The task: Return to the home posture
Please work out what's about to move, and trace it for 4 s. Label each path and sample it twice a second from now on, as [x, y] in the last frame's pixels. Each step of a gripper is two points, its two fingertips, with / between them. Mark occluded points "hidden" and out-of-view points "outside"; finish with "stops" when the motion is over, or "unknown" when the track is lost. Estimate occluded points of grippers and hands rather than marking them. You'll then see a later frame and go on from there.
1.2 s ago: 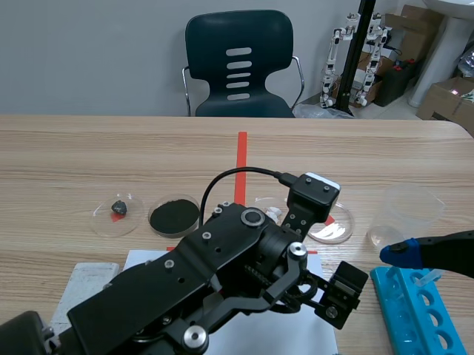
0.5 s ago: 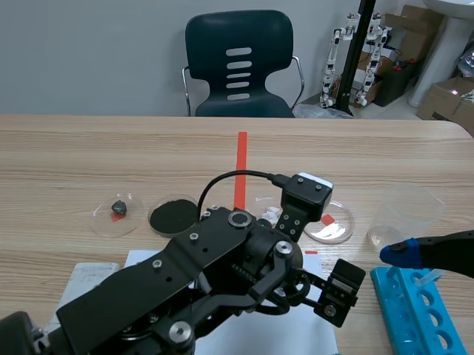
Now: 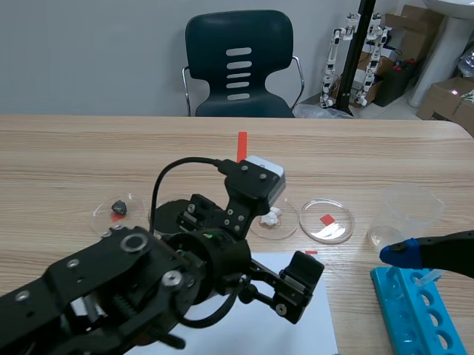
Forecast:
left gripper: [238, 238]/[304, 273] [137, 205]/[204, 243] [43, 212]/[111, 253] [6, 226]/[76, 272] [1, 225]/[72, 273] stops

